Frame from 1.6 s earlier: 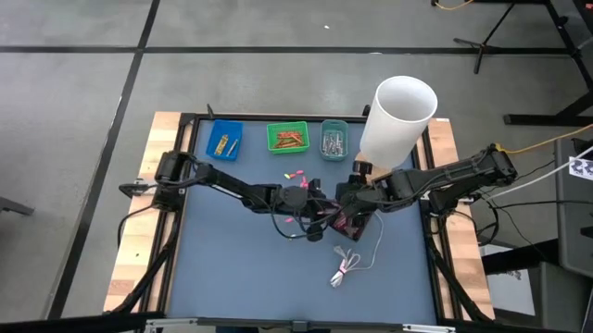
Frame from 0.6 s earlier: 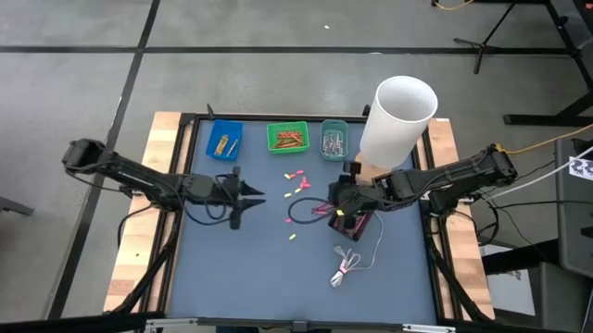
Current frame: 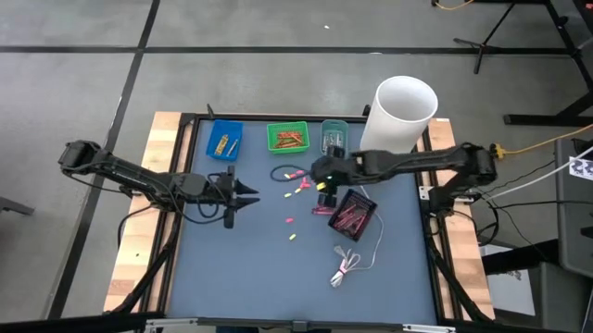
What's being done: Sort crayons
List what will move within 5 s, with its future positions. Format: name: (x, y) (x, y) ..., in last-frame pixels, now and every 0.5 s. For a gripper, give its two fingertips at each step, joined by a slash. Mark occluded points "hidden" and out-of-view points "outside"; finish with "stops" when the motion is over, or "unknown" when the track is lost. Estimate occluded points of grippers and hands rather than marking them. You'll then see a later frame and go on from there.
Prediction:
pink crayon: (322, 213) (322, 213) (322, 213) (323, 213) (324, 213) (325, 213) (325, 213) (325, 213) (324, 212) (356, 220) (357, 221)
robot's right gripper: (315, 183)/(317, 173) (316, 198)/(316, 189) (320, 205)/(318, 196) (326, 206)/(324, 197) (327, 204)/(325, 195) (325, 208)/(323, 199) (324, 205)/(324, 203) (322, 202)/(322, 201) (317, 201)/(317, 200) (344, 219)/(343, 218) (352, 220)/(351, 214)

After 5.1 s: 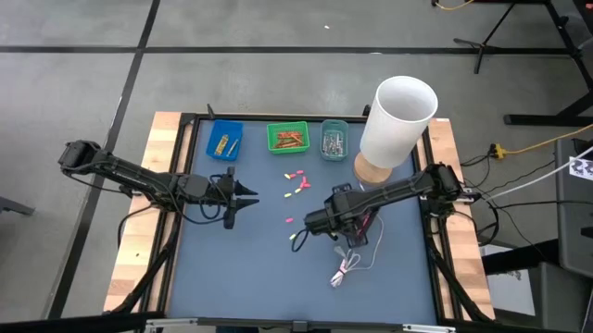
pink crayon: hidden hidden (329, 213) (329, 213) (329, 213) (328, 213) (326, 211) (325, 211) hidden (353, 218) (356, 217)
robot's right gripper: (352, 220)/(350, 213) (325, 216)/(323, 206) (310, 215)/(309, 205) (312, 216)/(312, 207) (314, 216)/(313, 208) (316, 215)/(315, 212) (315, 214)/(315, 213) (315, 210)/(315, 209) (324, 220)/(324, 219) (342, 223)/(342, 222) (346, 222)/(346, 221)

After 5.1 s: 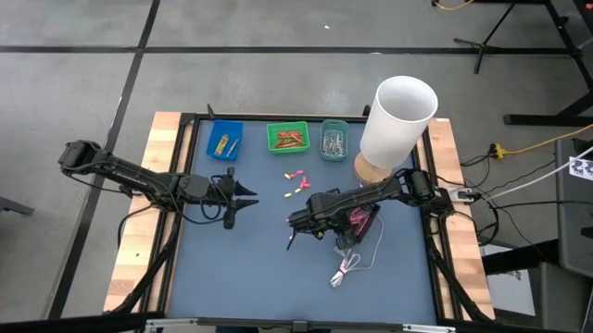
pink crayon: hidden hidden hidden (331, 210) hidden hidden hidden hidden hidden (359, 220) hidden
robot's left gripper: (259, 195)/(259, 201) (259, 195)/(259, 201) (259, 195)/(259, 201) (258, 195)/(258, 201) (258, 196)/(258, 201) (258, 196)/(258, 201) (253, 197)/(253, 203) (240, 188)/(239, 195) (238, 183)/(238, 189) (237, 177)/(237, 183) (237, 177)/(237, 183)
robot's right gripper: (346, 223)/(345, 221) (345, 216)/(342, 208) (323, 215)/(320, 207) (322, 214)/(320, 206) (329, 215)/(328, 207) (328, 211)/(328, 211) (318, 211)/(318, 210) (317, 218)/(317, 217) (329, 223)/(328, 222) (349, 221)/(349, 220) (357, 218)/(357, 217)

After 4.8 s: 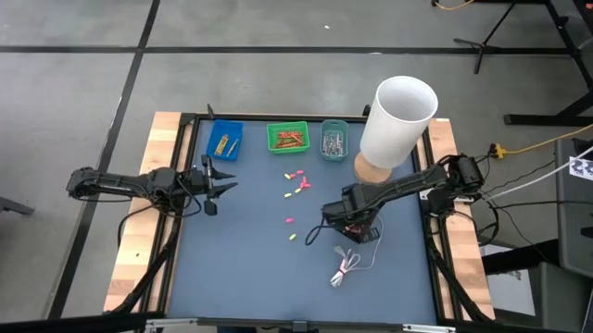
robot's right gripper: (359, 217)/(359, 216) (348, 216)/(347, 213) (346, 210)/(345, 204) (350, 205)/(348, 199) (356, 199)/(355, 192) (375, 190)/(375, 183) (376, 194)/(377, 187) (370, 198)/(370, 191) (370, 192)/(371, 185) (368, 190)/(369, 183) (369, 197)/(369, 190)

